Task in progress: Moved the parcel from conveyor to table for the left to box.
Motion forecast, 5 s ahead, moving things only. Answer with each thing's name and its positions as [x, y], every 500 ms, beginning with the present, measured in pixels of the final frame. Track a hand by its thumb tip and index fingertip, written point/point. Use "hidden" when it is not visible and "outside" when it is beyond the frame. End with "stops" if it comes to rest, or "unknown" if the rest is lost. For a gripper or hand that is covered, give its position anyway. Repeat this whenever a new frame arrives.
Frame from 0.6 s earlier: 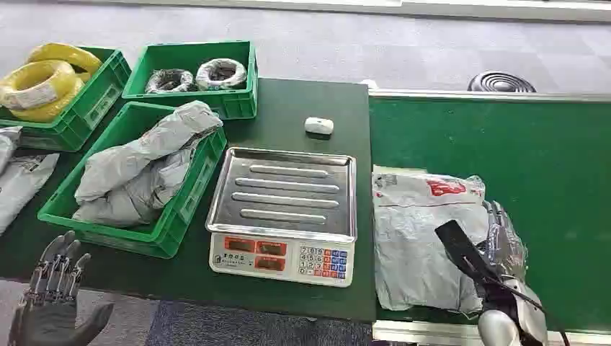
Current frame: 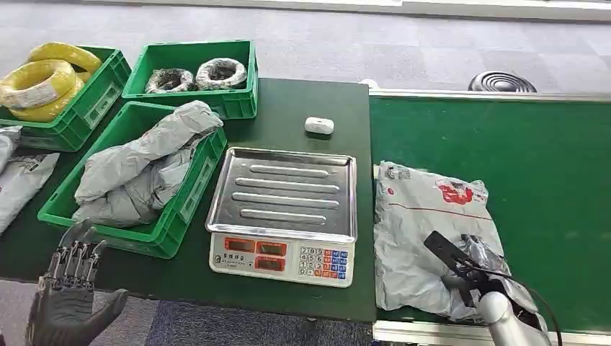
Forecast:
grey plastic parcel with red print: [439, 239] [484, 203] [529, 168] [450, 176] [340, 194] [276, 206] [281, 206] [283, 207] [291, 204] [299, 200] [299, 190]
left robot hand: [124, 292]/[103, 243] [128, 297]/[107, 245] [131, 301]/[110, 248] [137, 294]/[116, 240] [145, 283]/[123, 228] [164, 265]/[137, 210] [201, 235]/[160, 179] [239, 213]/[203, 152] [253, 205]/[224, 158] [262, 201]/[237, 173] [257, 190]/[235, 176]
right robot hand: [449, 277]/[465, 238] [492, 258]/[514, 227] [535, 238]/[564, 216] [469, 222]/[488, 197] [376, 207]/[382, 176] [321, 193]/[322, 154] [325, 182]/[334, 130] [326, 187]/[347, 129] [354, 187]/[408, 119] [387, 184]/[481, 106] [408, 185]/[524, 103]

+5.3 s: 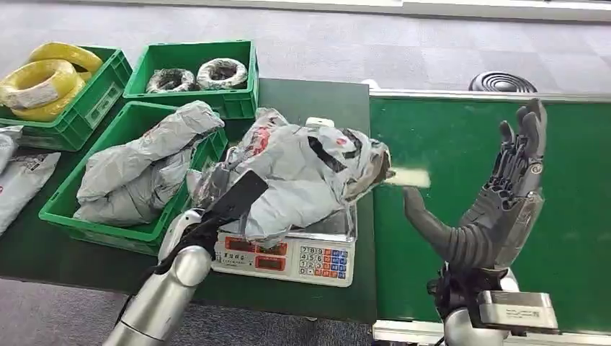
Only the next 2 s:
grey plastic parcel with red print: [287, 176] [232, 98] [160, 128] [103, 153] [101, 152]
left robot hand: [239, 177]/[219, 166] [167, 119]/[131, 108] [118, 137]/[87, 124] [77, 152]/[49, 137] [73, 157]/[30, 140]
right robot hand: [410, 189]/[523, 110] [421, 211]/[535, 145] [410, 204]/[508, 143] [401, 201]/[484, 144] [395, 212]/[467, 157]

